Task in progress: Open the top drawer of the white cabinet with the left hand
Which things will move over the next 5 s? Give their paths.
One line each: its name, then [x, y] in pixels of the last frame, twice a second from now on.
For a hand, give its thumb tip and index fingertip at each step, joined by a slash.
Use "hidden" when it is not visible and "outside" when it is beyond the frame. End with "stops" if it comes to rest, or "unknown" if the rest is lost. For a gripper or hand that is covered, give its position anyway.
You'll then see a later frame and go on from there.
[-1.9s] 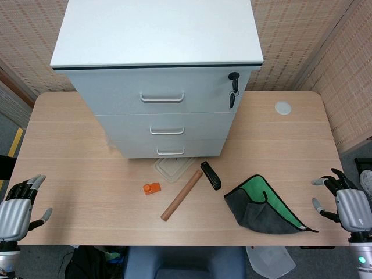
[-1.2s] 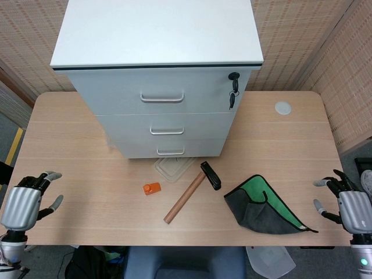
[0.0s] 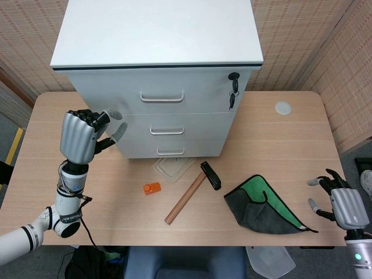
white top drawer with handle: [161, 91] [161, 91] [161, 91] [161, 91] [161, 91] [161, 91] [161, 93] [160, 95] [160, 99] [160, 102] [160, 105]
left robot hand: [126, 124]/[121, 117] [136, 116]/[133, 104] [145, 108]/[143, 98] [151, 104]/[146, 98] [152, 103]/[149, 97] [154, 103]/[151, 97] [154, 105]/[151, 100] [153, 111]/[149, 106] [152, 117]/[148, 113] [152, 123]/[146, 119] [153, 130]/[148, 126]
right robot hand: [310, 199]/[308, 183] [311, 199]/[310, 183] [314, 200]/[313, 183] [316, 201]/[315, 184] [319, 201]/[318, 185] stops

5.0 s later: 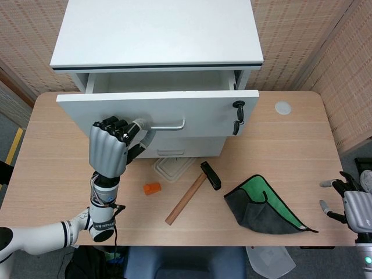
white top drawer with handle: [160, 105] [160, 109] [159, 112] [158, 115] [158, 116] [158, 119] [158, 121] stops
left robot hand: [153, 130]/[148, 126] [152, 137]/[146, 133] [151, 143]/[145, 140] [149, 150]/[143, 147] [149, 154]/[144, 152] [151, 159]/[146, 158] [151, 166]/[146, 165] [144, 173]/[140, 173] [121, 178]/[115, 181] [94, 179]/[87, 183] [65, 175]/[59, 177]
right robot hand: [321, 201]/[320, 185] [320, 201]/[319, 184] [319, 201]/[319, 185] [318, 201]/[318, 184] [318, 201]/[317, 185] [318, 201]/[317, 185] [318, 201]/[317, 185] [318, 201]/[316, 185] [316, 200]/[314, 183] [314, 198]/[313, 182] [311, 197]/[310, 181]

